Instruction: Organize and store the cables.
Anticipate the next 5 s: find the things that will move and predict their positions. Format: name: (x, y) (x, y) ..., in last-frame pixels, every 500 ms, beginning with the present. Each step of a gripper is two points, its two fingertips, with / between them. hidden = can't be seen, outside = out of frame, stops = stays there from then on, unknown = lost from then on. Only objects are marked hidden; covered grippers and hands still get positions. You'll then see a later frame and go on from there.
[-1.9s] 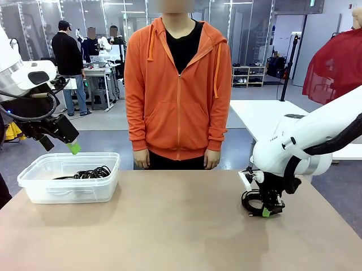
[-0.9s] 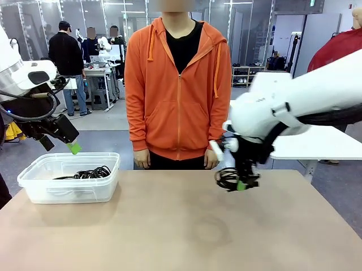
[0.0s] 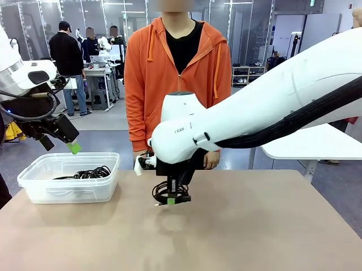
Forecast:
coiled black cable: (170, 193) (163, 204) (163, 206) stops
robot's left gripper: (76, 151)/(52, 147) (76, 151)/(52, 147) (76, 151)/(52, 147) (76, 151)/(52, 147) (71, 149)/(47, 146) (19, 127)/(6, 117) (71, 151)/(70, 130) (110, 165)/(109, 145) (136, 177)/(133, 160) (147, 175)/(143, 160) (148, 175)/(144, 160)
robot's right gripper: (172, 199)/(172, 201) (162, 210)/(162, 213) (162, 215)/(162, 218) (163, 204)/(160, 221) (170, 193)/(168, 210) (206, 168)/(206, 183) (245, 165)/(247, 180) (283, 168)/(287, 185) (311, 188)/(319, 209) (323, 199)/(332, 223) (320, 199)/(329, 222)

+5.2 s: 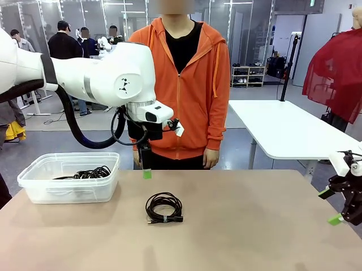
coiled black cable: (164, 208) (164, 208) (164, 208) (164, 208) (164, 208) (164, 208) (164, 208) (165, 208) (164, 194) (154, 169) (152, 165)
robot's left gripper: (148, 176)/(144, 161) (153, 195)/(153, 179) (160, 204)/(160, 188) (162, 214)/(163, 197) (164, 222)/(164, 205) (165, 225)/(166, 211) (166, 222)/(167, 219) (167, 221)/(167, 219) (165, 211)/(166, 208) (151, 177)/(152, 175) (152, 178)/(152, 176)

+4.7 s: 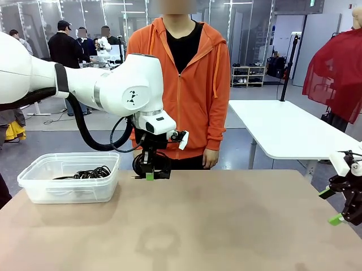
coiled black cable: (152, 165) (152, 165) (108, 149) (84, 142) (85, 148) (91, 158) (90, 163) stops
robot's left gripper: (151, 178)/(152, 176) (152, 178)/(153, 176) (108, 160)/(109, 158) (85, 150)/(85, 148) (99, 158)/(97, 157) (102, 162)/(99, 161) (103, 167)/(97, 165) (105, 167)/(94, 164) (106, 157)/(90, 152) (104, 153)/(89, 149) (104, 154)/(89, 150)

